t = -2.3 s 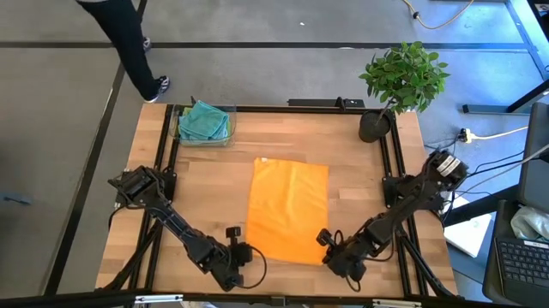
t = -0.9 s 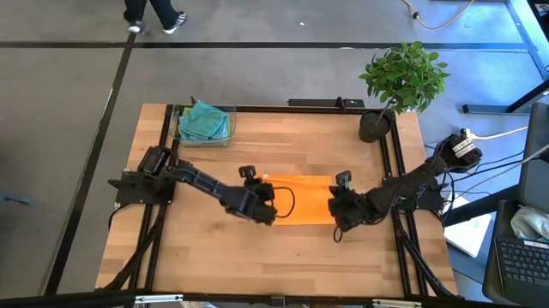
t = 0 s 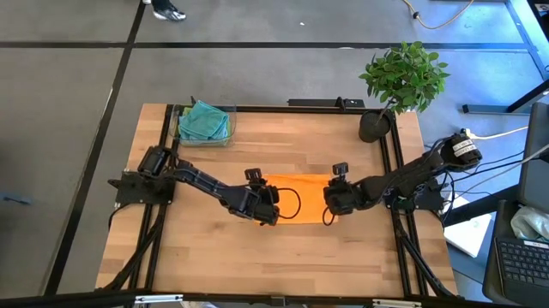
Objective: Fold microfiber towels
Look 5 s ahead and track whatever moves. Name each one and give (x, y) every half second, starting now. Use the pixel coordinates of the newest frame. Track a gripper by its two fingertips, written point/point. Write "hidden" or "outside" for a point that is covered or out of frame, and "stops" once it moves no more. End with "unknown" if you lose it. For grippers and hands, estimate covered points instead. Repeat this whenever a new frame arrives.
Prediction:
orange microfiber towel: (297, 198) (297, 198) (297, 198) (297, 198) (297, 198) (296, 199) (294, 204) (294, 209) (294, 209) (292, 209) (284, 209)
robot's left gripper: (267, 181)/(269, 188) (273, 191)/(275, 197) (269, 195)/(271, 202) (272, 202)/(274, 209) (273, 206)/(276, 213) (272, 209)/(275, 215) (271, 216)/(274, 222) (276, 228)/(278, 235) (275, 212)/(276, 219) (272, 213)/(275, 219) (264, 214)/(269, 219)
robot's right gripper: (329, 183)/(329, 182) (329, 180)/(328, 172) (329, 170)/(331, 160) (328, 202)/(326, 192) (328, 189)/(327, 179) (329, 178)/(329, 168) (327, 187)/(326, 179) (330, 220)/(328, 213) (325, 216)/(323, 209) (322, 204)/(322, 197) (312, 191)/(312, 184)

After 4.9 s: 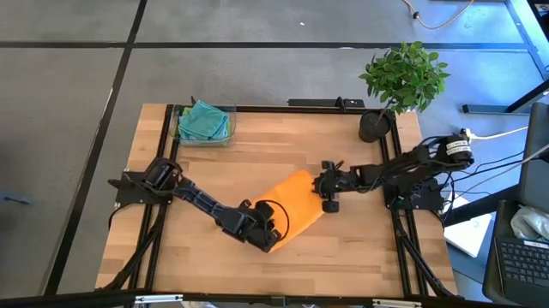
orange microfiber towel: (286, 210) (278, 205) (271, 210) (276, 214) stops
robot's left gripper: (268, 216)/(272, 221) (258, 213)/(263, 217) (249, 223)/(255, 226) (263, 229)/(268, 233) (252, 229)/(257, 234) (250, 233)/(254, 239) (257, 245)/(261, 252) (259, 247)/(262, 253) (261, 248)/(264, 254) stops
robot's right gripper: (313, 192)/(313, 185) (307, 188)/(307, 181) (315, 210)/(313, 202) (316, 237)/(312, 230) (305, 255)/(302, 248) (302, 262)/(298, 254) (304, 264)/(297, 252) (298, 263)/(292, 254) (298, 262)/(293, 255) (296, 263)/(291, 256) (294, 265)/(289, 257)

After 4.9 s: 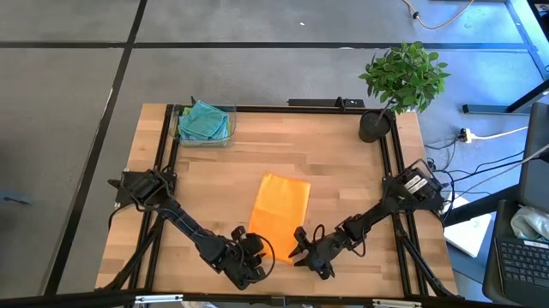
orange microfiber towel: (279, 217) (279, 217) (279, 217) (279, 217) (279, 218) (280, 221) (280, 222) (280, 222) (285, 227) stops
robot's left gripper: (262, 247)/(265, 254) (265, 245)/(268, 252) (265, 245)/(268, 252) (267, 244)/(270, 250) (268, 244)/(270, 250) (268, 244)/(271, 251) (274, 237)/(277, 244) (278, 235)/(281, 242) (281, 246)/(284, 254) (277, 244)/(280, 251) (277, 256)/(278, 264)
robot's right gripper: (295, 265)/(290, 258) (293, 264)/(288, 257) (293, 264)/(288, 256) (293, 264)/(288, 256) (292, 263)/(290, 259) (292, 262)/(292, 261) (295, 267)/(295, 266) (295, 264)/(295, 263) (303, 270)/(303, 269) (312, 266)/(311, 265) (308, 268)/(308, 267)

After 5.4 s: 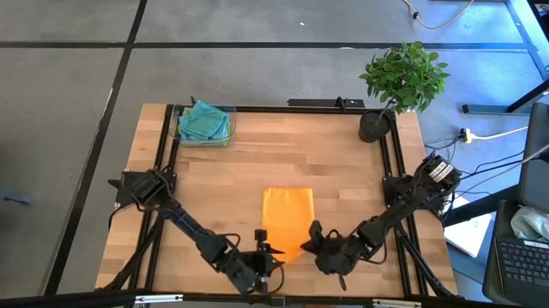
robot's left gripper: (284, 253)/(284, 261) (284, 250)/(284, 258) (282, 249)/(281, 261) (278, 247)/(278, 259) (277, 249)/(280, 260) (280, 251)/(283, 262) (282, 253)/(285, 263) (280, 260)/(282, 271) (282, 257)/(283, 268) (281, 258)/(282, 270) (286, 260)/(286, 272)
robot's right gripper: (302, 250)/(302, 249) (300, 228)/(300, 227) (303, 229)/(302, 228) (304, 230)/(303, 229) (305, 231)/(305, 231) (306, 228)/(305, 227) stops

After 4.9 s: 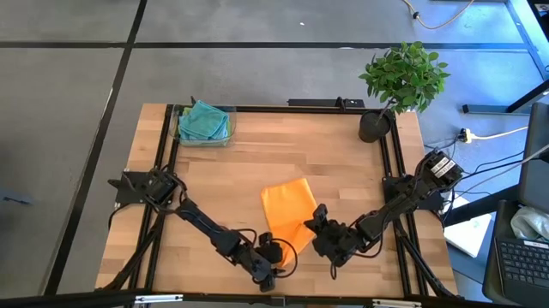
orange microfiber towel: (289, 220) (289, 220) (290, 217) (291, 214) (290, 212) (288, 209) (287, 206) stops
robot's left gripper: (283, 259)/(284, 271) (285, 258)/(285, 265) (288, 262)/(288, 263) (289, 254)/(289, 254) (273, 221)/(273, 221) (265, 216)/(265, 216) (262, 204)/(262, 204) (260, 198)/(262, 202) (251, 196)/(254, 200) (275, 203)/(278, 208) (269, 193)/(272, 198)
robot's right gripper: (305, 224)/(305, 223) (306, 223)/(305, 223) (307, 222)/(307, 221) (318, 219)/(318, 218) (314, 201)/(314, 201) (305, 191)/(304, 190) (302, 182)/(302, 181) (302, 178)/(302, 174) (303, 174)/(303, 166) (310, 200)/(308, 191) (317, 198)/(316, 190)

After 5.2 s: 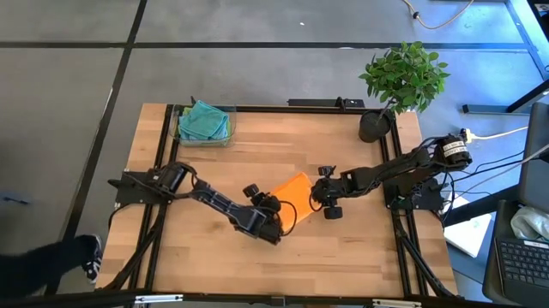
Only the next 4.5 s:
orange microfiber towel: (290, 204) (293, 204) (293, 205) (293, 205) (293, 205) (293, 205) (288, 202) (277, 196) (244, 181) (223, 157)
robot's left gripper: (268, 194)/(271, 199) (275, 203)/(278, 208) (283, 220)/(285, 226) (311, 221)/(311, 227) (310, 216)/(310, 227) (300, 213)/(302, 225) (292, 211)/(294, 222) (282, 214)/(282, 214) (250, 179)/(250, 179) (248, 150)/(248, 150)
robot's right gripper: (317, 198)/(316, 190) (314, 211)/(311, 202) (313, 220)/(309, 212) (332, 217)/(330, 209) (337, 221)/(335, 212) (337, 219)/(336, 211) (340, 217)/(338, 209) stops

